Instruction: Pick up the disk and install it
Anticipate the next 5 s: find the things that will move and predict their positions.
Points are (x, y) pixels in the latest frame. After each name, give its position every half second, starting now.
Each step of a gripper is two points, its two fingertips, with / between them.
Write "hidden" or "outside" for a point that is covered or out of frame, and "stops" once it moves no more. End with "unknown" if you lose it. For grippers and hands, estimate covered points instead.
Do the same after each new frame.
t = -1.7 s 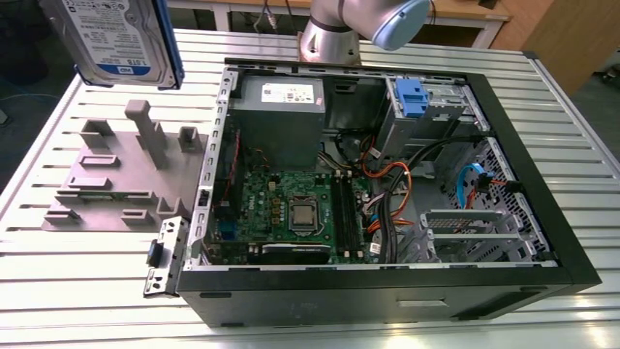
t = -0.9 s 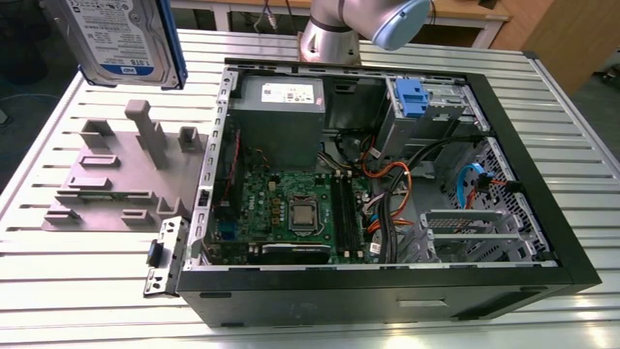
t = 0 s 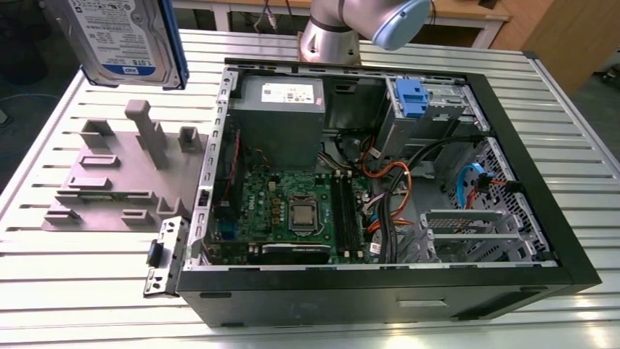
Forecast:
hard drive in blue caddy: (120, 28) (126, 28) (130, 28) (133, 28) (136, 29) (139, 29) (140, 29) stops

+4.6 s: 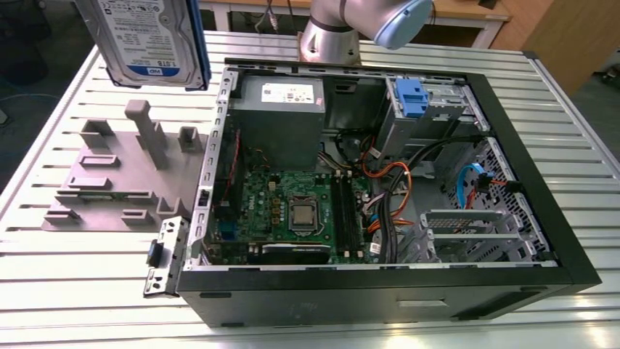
hard drive in blue caddy: (144, 29) (144, 30) (144, 32) (144, 33) (150, 34) (157, 34) (160, 34) (162, 35) (165, 36) (170, 36) (176, 36)

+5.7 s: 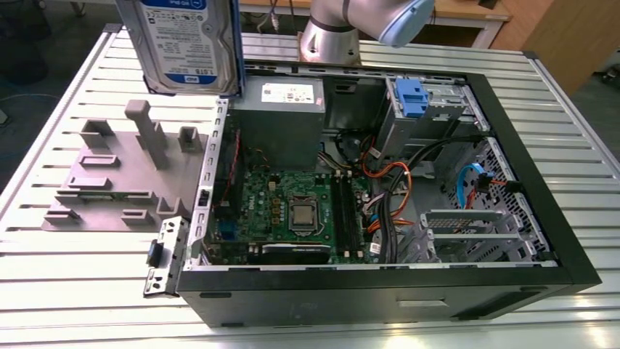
hard drive in blue caddy: (181, 37) (185, 37) (188, 37) (190, 37) (192, 37) (192, 37) (193, 37) (193, 38) (193, 38) (194, 38) (199, 39)
gripper: outside outside outside outside outside outside outside outside outside outside outside/(152, 0)

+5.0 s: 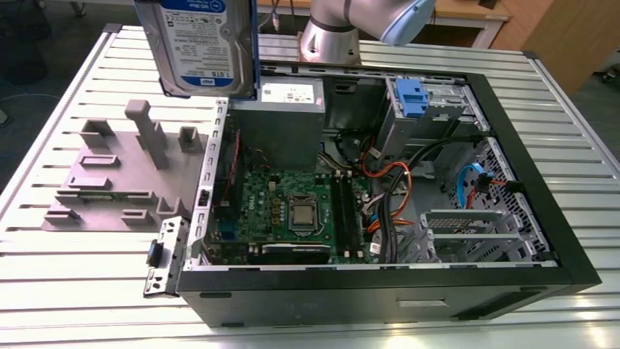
hard drive in blue caddy: (199, 39) (205, 41) (212, 45) (225, 46) (232, 47) (234, 47) (235, 47) (240, 47) (248, 48) (256, 49) (262, 49)
gripper: outside/(152, 0) outside/(160, 2) outside/(164, 8) outside/(182, 11) outside/(191, 12) outside/(192, 12) outside/(193, 12) outside/(197, 12) outside/(206, 13) outside/(216, 14) (227, 0)/(223, 14)

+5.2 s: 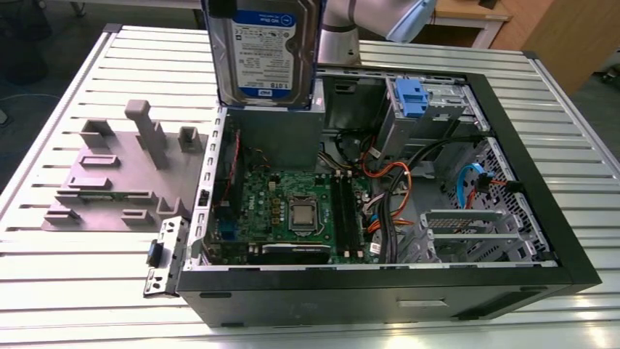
hard drive in blue caddy: (264, 49) (270, 49) (277, 50) (286, 50) (295, 50) (303, 50) (310, 51) (318, 51) (326, 53) (336, 56) (346, 57)
gripper: (229, 0)/(225, 14) (235, 1)/(231, 15) (242, 2)/(239, 16) (251, 2)/(248, 16) (261, 3)/(259, 17) (270, 3)/(268, 17) (275, 4)/(274, 18) (282, 4)/(281, 19) (292, 6)/(291, 20) (301, 10)/(301, 24) (311, 12)/(312, 26)

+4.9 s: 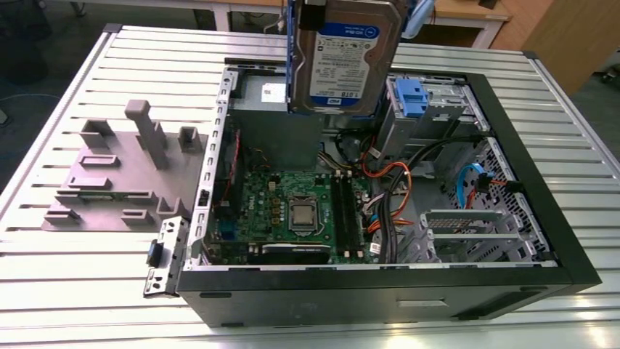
hard drive in blue caddy: (345, 57) (349, 57) (351, 57) (353, 57) (353, 57) (353, 59) (354, 62) (354, 65) (355, 67) (355, 69) (356, 73)
gripper: (310, 12)/(311, 26) (312, 12)/(313, 26) (317, 12)/(318, 27) (319, 12)/(320, 27) (319, 13)/(320, 27) (319, 14)/(320, 28) (319, 17)/(320, 32) (319, 20)/(321, 36) (320, 22)/(321, 37) (320, 22)/(321, 38) (320, 28)/(322, 45)

